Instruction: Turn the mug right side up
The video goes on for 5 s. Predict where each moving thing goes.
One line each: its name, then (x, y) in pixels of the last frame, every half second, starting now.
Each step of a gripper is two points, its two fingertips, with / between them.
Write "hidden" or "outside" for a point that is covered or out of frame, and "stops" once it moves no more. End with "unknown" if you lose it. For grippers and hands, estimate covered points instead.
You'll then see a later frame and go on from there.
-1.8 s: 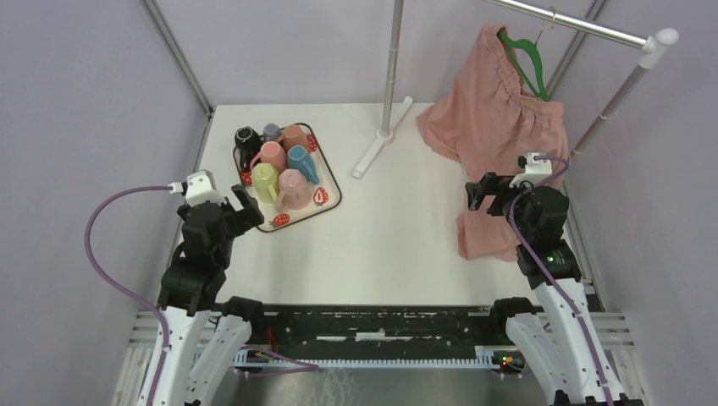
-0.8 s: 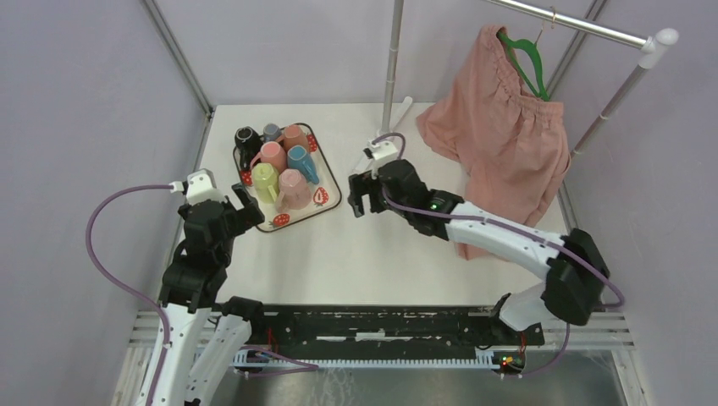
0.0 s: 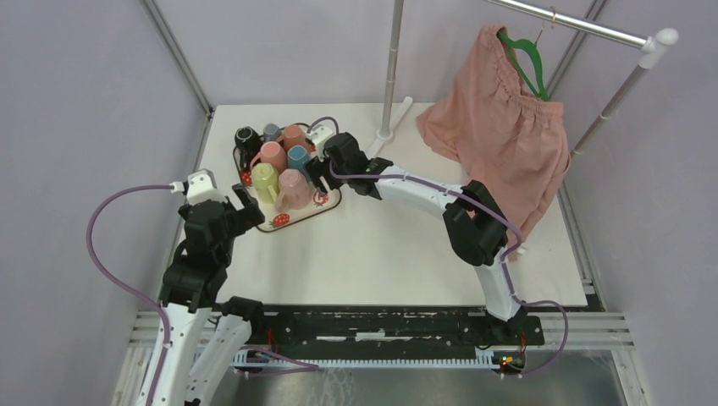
blue mug with yellow flower: (302, 163) (302, 163) (302, 163) (302, 163) (302, 163) (302, 163) (304, 164) (310, 165) (325, 166) (358, 167) (380, 173)
robot's left gripper: (221, 213)/(253, 200) (221, 213)/(254, 200) (222, 213)/(255, 200) (222, 213)/(255, 200) (222, 213)/(255, 200) (222, 213)/(255, 200) (222, 214)/(254, 200) (221, 214)/(254, 200) (220, 214)/(253, 200) (244, 195)/(274, 187) (287, 196)/(307, 194)
robot's right gripper: (317, 182)/(336, 167) (315, 183)/(330, 170) (310, 180)/(322, 170) (307, 176)/(314, 169) (308, 175)/(312, 172) (308, 174)/(311, 172) (313, 174)/(316, 172) (318, 172)/(321, 170) (329, 172)/(331, 170) (366, 175)/(369, 173) (394, 186)/(397, 185)

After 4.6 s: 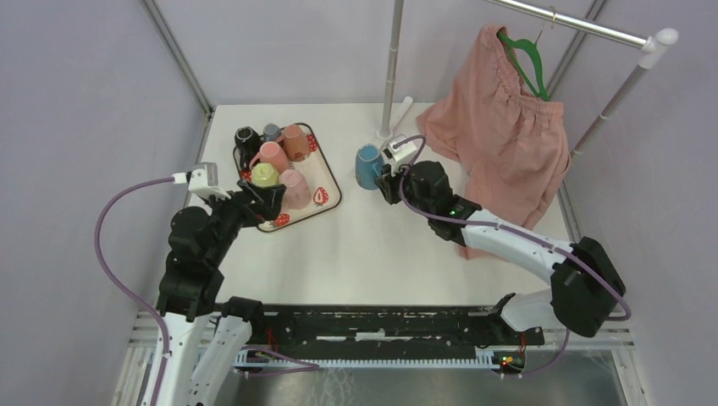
blue mug with yellow flower: (369, 167) (385, 175) (369, 161) (360, 155) (357, 159) (365, 156) (369, 151) (373, 149) (376, 151) (381, 156) (386, 162)
robot's left gripper: (256, 190)/(283, 185) (294, 196)/(312, 195) (324, 202)/(329, 203) (350, 190)/(353, 193) (364, 183)/(366, 186) (368, 178)/(369, 180) (372, 175)/(372, 176) (375, 174)/(376, 174) (374, 175)/(375, 176) (377, 181)/(377, 183) (377, 183)/(377, 184)
robot's right gripper: (377, 177)/(380, 175) (391, 186)/(394, 185) (376, 174)/(378, 173) (368, 169)/(370, 169) (366, 176)/(366, 175) (370, 174)/(370, 173) (372, 171)/(372, 171) (373, 169)/(373, 169) (373, 172)/(373, 171) (376, 176)/(376, 176) (381, 181)/(384, 180)

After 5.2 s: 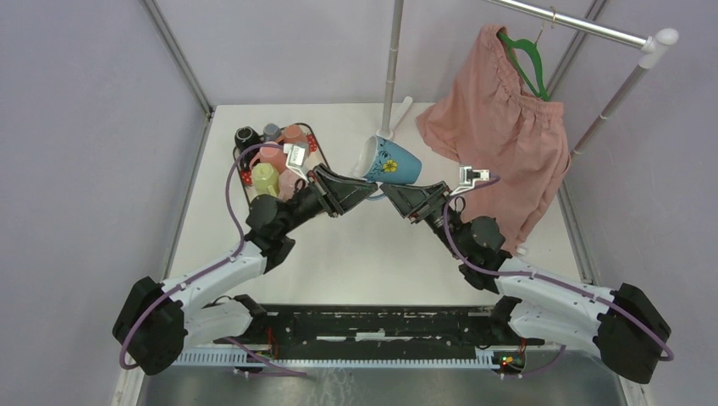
robot's left gripper: (377, 183)/(377, 185) (372, 183)/(373, 185) (366, 187)/(369, 188) (373, 184)/(377, 186) (384, 178)/(388, 180) (388, 175)/(392, 176) (393, 170)/(397, 171) (386, 170)/(397, 175) (377, 170)/(390, 175) (348, 183)/(362, 187) (297, 207)/(322, 206)
robot's right gripper: (384, 183)/(388, 182) (389, 188)/(395, 186) (400, 202)/(411, 196) (419, 213)/(433, 209) (423, 223)/(439, 220) (425, 226)/(441, 223) (425, 227)/(442, 224) (425, 228)/(442, 225) (429, 228)/(446, 226) (433, 230)/(452, 228) (427, 237)/(447, 233)

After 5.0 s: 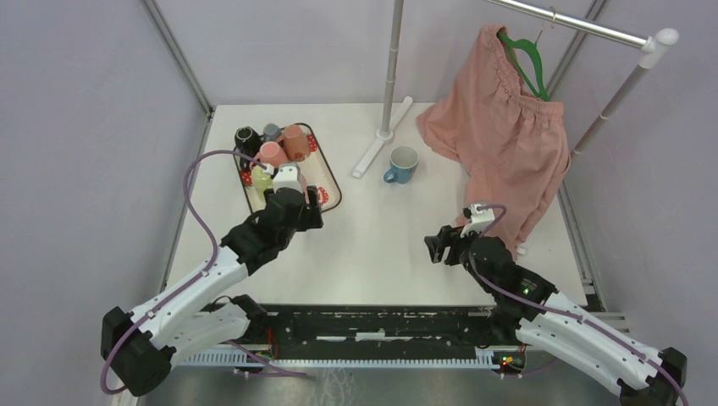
robot's left gripper: (293, 209)/(319, 207) (281, 210)/(307, 207) (278, 210)/(304, 208) (272, 202)/(296, 200) (277, 201)/(299, 201) (285, 198)/(303, 198) (278, 193)/(298, 193) (288, 197)/(300, 198) (291, 193)/(302, 194) (295, 192)/(301, 192) (297, 191)/(302, 192)
robot's right gripper: (425, 238)/(446, 233) (419, 242)/(439, 236) (415, 247)/(434, 239) (410, 256)/(428, 247) (409, 258)/(426, 249) stops

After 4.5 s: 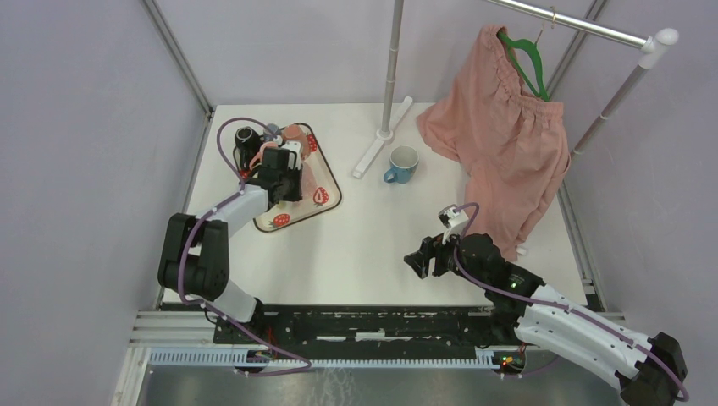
large pale pink mug: (300, 182) (301, 179) (306, 174) (311, 164) (316, 151) (320, 149) (321, 153) (319, 154) (317, 154) (317, 157) (323, 160)
robot's left gripper: (295, 192)/(300, 192) (297, 191)/(302, 192) (301, 187)/(305, 187) (308, 179)/(312, 180) (316, 169)/(319, 169) (322, 168)/(323, 169) (325, 174)/(325, 175) (323, 174)/(324, 175) (323, 175)/(323, 176) (322, 179)/(322, 180) (323, 180)/(323, 187)
robot's right gripper: (405, 258)/(422, 249) (405, 258)/(422, 249) (406, 258)/(423, 249) (398, 245)/(413, 237) (378, 230)/(389, 223) (354, 201)/(359, 192) (339, 187)/(341, 180) (330, 179)/(330, 175) (328, 179)/(328, 177) (327, 180)/(326, 179) (337, 181)/(337, 180)

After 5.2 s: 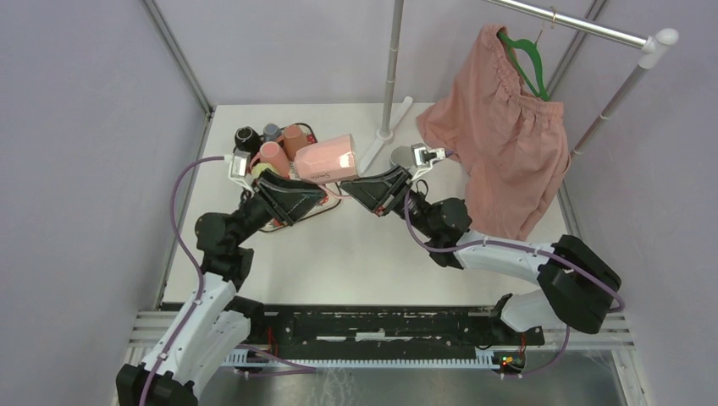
large pale pink mug: (326, 162) (360, 165) (411, 183) (422, 185) (430, 184) (437, 184) (435, 176) (436, 169) stops
robot's left gripper: (324, 183)/(325, 191) (319, 200)/(327, 207) (300, 206)/(318, 208) (288, 206)/(309, 207) (281, 208)/(304, 206) (278, 208)/(301, 205) (278, 208)/(302, 205) (278, 208)/(302, 205) (276, 209)/(300, 205) (262, 210)/(285, 203) (258, 199)/(283, 189)
robot's right gripper: (343, 181)/(343, 180) (372, 183)/(373, 182) (415, 200)/(419, 199) (444, 208)/(448, 208) (447, 200)/(451, 200) (440, 194)/(444, 194) (439, 188)/(442, 187) (436, 182)/(444, 181) (438, 175)/(452, 173) (447, 192)/(463, 189) (440, 224)/(453, 220)

